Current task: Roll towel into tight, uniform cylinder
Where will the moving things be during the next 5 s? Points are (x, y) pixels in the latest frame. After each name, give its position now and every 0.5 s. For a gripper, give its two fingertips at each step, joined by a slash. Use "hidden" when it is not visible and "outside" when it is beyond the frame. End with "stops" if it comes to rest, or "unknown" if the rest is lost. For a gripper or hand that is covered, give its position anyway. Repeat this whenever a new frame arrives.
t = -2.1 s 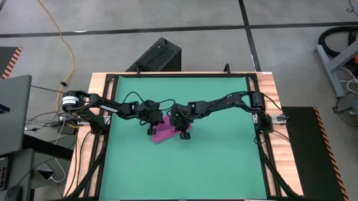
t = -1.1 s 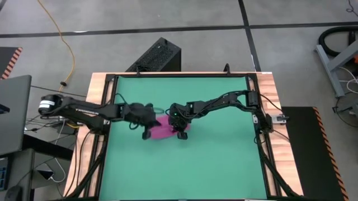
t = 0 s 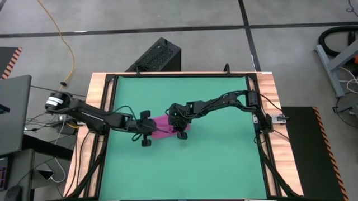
robot's left gripper: (158, 129)/(158, 129) (156, 129)/(156, 129) (157, 140)/(157, 140) (155, 140)/(155, 140) (150, 150)/(150, 150) (158, 138)/(158, 138) (157, 130)/(157, 130) (155, 124)/(155, 124) (156, 127)/(156, 127) (154, 139)/(154, 139) (152, 132)/(152, 132)

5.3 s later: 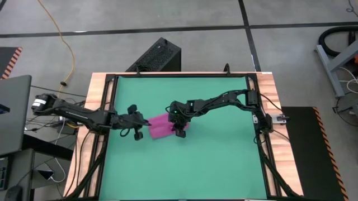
robot's left gripper: (150, 122)/(150, 122) (155, 130)/(155, 130) (158, 141)/(158, 141) (156, 140)/(156, 140) (154, 140)/(154, 140) (154, 140)/(154, 140) (154, 140)/(154, 140) (155, 140)/(155, 140) (156, 140)/(156, 140) stops
robot's right gripper: (174, 130)/(174, 129) (174, 130)/(174, 129) (174, 130)/(174, 129) (173, 129)/(173, 128) (172, 125)/(171, 123) (170, 123)/(170, 120) (168, 119)/(168, 115) (164, 135)/(162, 130) (162, 139)/(159, 132) (162, 141)/(159, 135) (161, 143)/(157, 137)

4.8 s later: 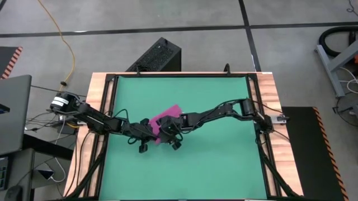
magenta towel: (166, 124) (166, 123) (167, 122) (167, 118) (167, 116) (167, 116) (167, 116) (168, 117) (168, 119) (169, 122) (168, 123)
robot's left gripper: (157, 139)/(157, 139) (157, 139)/(157, 139) (157, 142)/(157, 142) (157, 144)/(157, 144) (155, 140)/(155, 140) (152, 121)/(152, 121) (156, 126)/(156, 126) (158, 131)/(158, 131) (157, 134)/(157, 134) (156, 137)/(156, 137) (152, 133)/(152, 133)
robot's right gripper: (161, 142)/(157, 136) (160, 140)/(157, 136) (159, 136)/(159, 136) (158, 132)/(158, 132) (159, 128)/(159, 128) (159, 130)/(159, 130) (159, 130)/(159, 130) (161, 131)/(161, 131) (158, 128)/(158, 127) (159, 128)/(159, 128) (158, 131)/(158, 130)

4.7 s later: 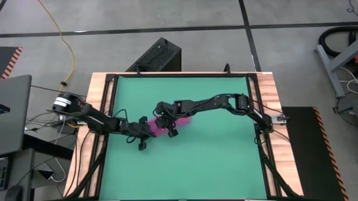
robot's left gripper: (154, 137)/(154, 137) (152, 133)/(152, 133) (152, 132)/(152, 132) (152, 132)/(152, 132) (153, 133)/(153, 133) (153, 133)/(153, 133) (150, 130)/(150, 130) (154, 133)/(154, 133) (154, 135)/(154, 135) (152, 133)/(152, 133) (149, 130)/(149, 130)
robot's right gripper: (158, 127)/(158, 127) (157, 132)/(157, 132) (154, 137)/(154, 137) (154, 132)/(154, 132) (154, 130)/(154, 130) (154, 130)/(154, 130) (154, 131)/(154, 131) (154, 131)/(154, 131) (155, 132)/(153, 128) stops

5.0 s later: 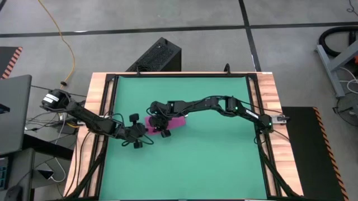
robot's left gripper: (149, 130)/(149, 130) (149, 129)/(149, 129) (148, 129)/(148, 129) (148, 129)/(148, 129) (148, 129)/(148, 129) (150, 132)/(150, 132) (148, 130)/(148, 130) (149, 123)/(149, 123) (147, 123)/(147, 123) (149, 122)/(149, 122) (150, 119)/(150, 119)
robot's right gripper: (153, 131)/(151, 127) (152, 125)/(150, 121) (168, 128)/(168, 128) (174, 124)/(174, 124) (174, 120)/(174, 120) (178, 122)/(178, 122) (175, 120)/(175, 120) (174, 120)/(174, 120) (175, 113)/(175, 113) (190, 102)/(190, 102) (175, 110)/(175, 108)

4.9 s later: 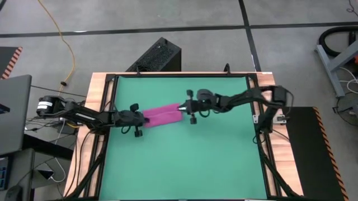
robot's right gripper: (177, 109)/(177, 107) (177, 111)/(177, 110) (179, 112)/(179, 112) (180, 110)/(180, 108) (178, 116)/(178, 115) (177, 113)/(177, 112) (180, 126)/(177, 117) (180, 123)/(177, 114) (180, 122)/(178, 114) (182, 118)/(182, 113) (182, 119)/(182, 119)

